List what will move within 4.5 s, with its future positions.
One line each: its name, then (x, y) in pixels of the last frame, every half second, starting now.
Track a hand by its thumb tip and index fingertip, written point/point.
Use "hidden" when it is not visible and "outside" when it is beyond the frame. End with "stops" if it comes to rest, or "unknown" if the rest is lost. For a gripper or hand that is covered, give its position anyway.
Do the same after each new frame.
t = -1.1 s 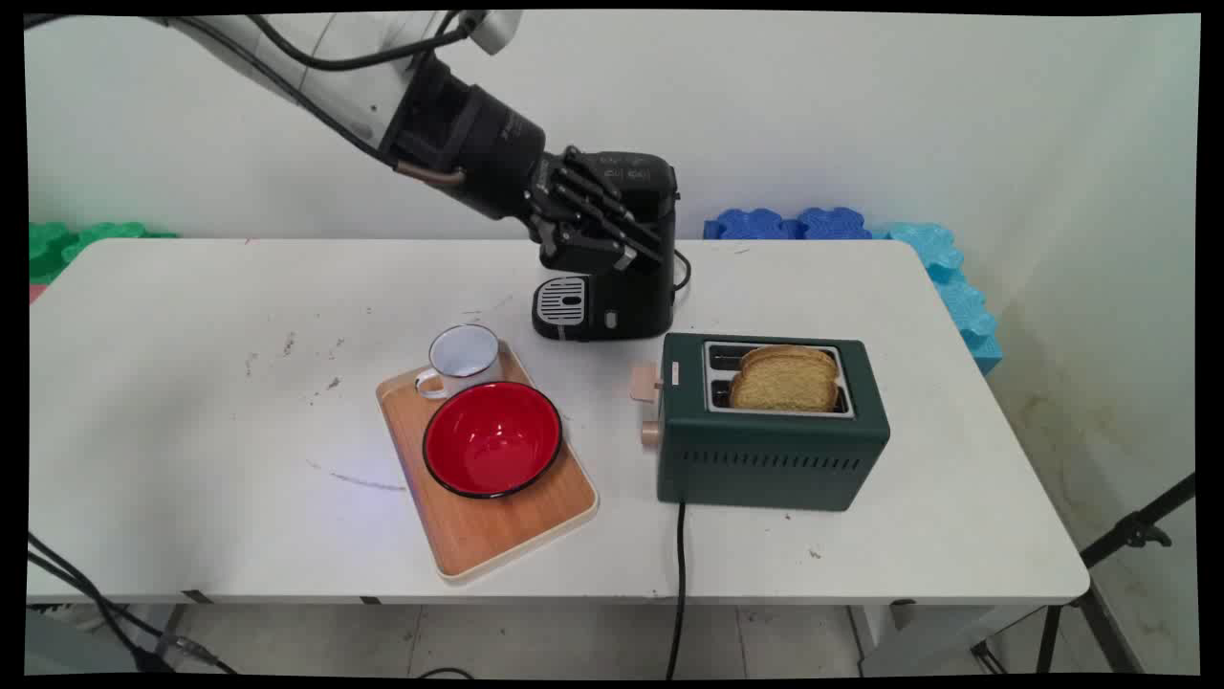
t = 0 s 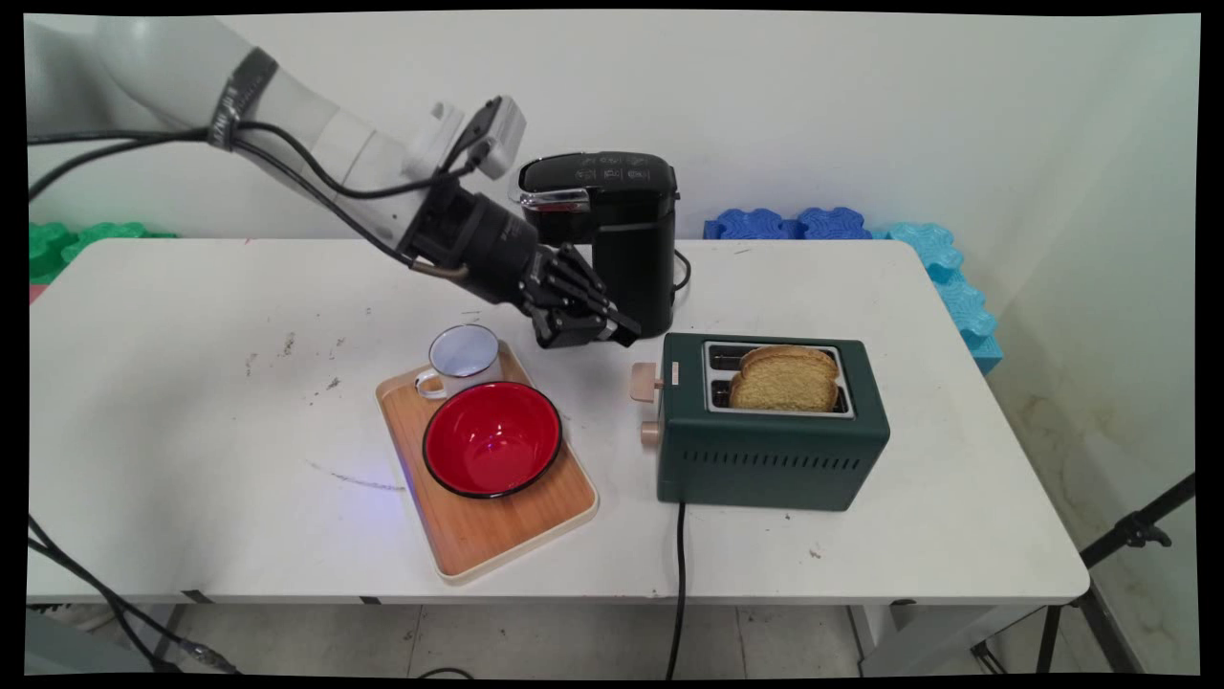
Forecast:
beige toaster lever: (645, 383) (645, 383) (645, 383) (645, 383) (645, 385) (647, 391) (656, 398) stops
black robot hand: (608, 333)/(639, 335) (607, 355)/(633, 361) (610, 371)/(635, 377) (620, 375)/(645, 381) (628, 380)/(653, 386) (637, 387)/(662, 393) (646, 392)/(669, 398) (645, 396)/(668, 402) (640, 404)/(663, 410) (637, 410)/(660, 415)

